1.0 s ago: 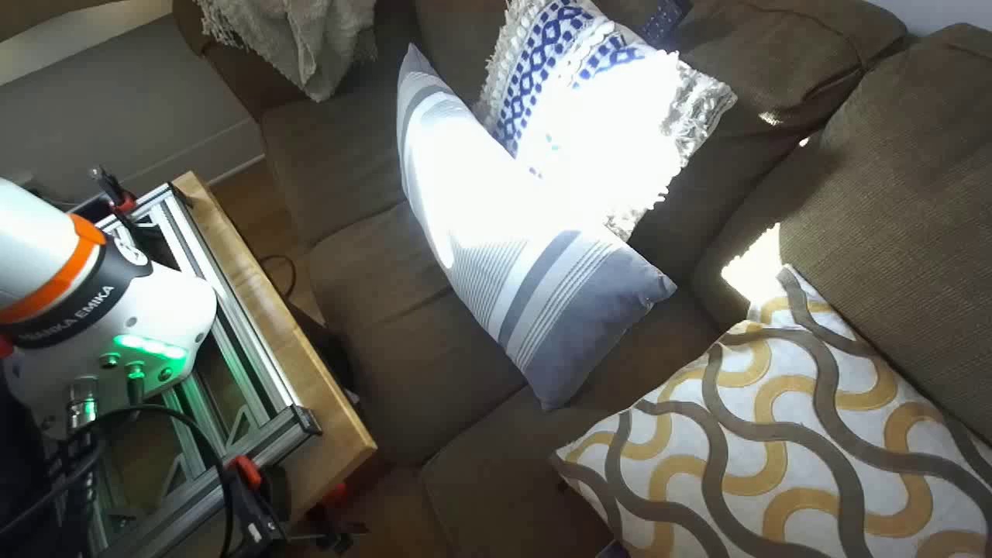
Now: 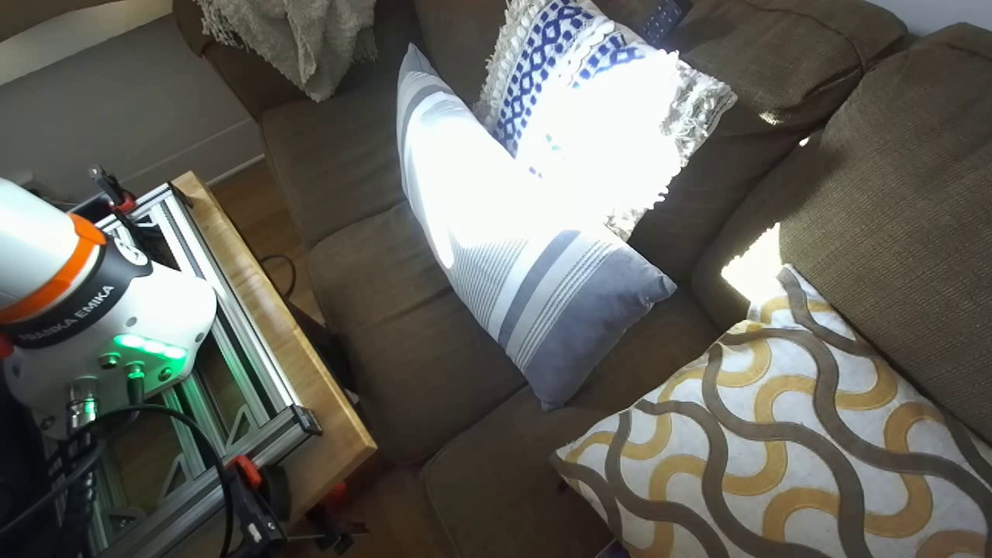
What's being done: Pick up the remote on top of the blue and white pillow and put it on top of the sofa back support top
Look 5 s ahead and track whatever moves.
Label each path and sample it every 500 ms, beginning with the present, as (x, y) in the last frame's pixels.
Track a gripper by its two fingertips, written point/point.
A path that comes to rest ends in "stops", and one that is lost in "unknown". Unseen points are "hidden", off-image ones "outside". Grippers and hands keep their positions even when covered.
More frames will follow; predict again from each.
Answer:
black remote control: (662, 22) (662, 22) (662, 22) (662, 22) (662, 22) (662, 22) (663, 23) (663, 25) (662, 18) (664, 6) (673, 2)
robot gripper: outside outside outside outside outside (640, 7)/(664, 36) (644, 17)/(665, 41) (648, 27)/(666, 46) (659, 9)/(676, 23) outside outside

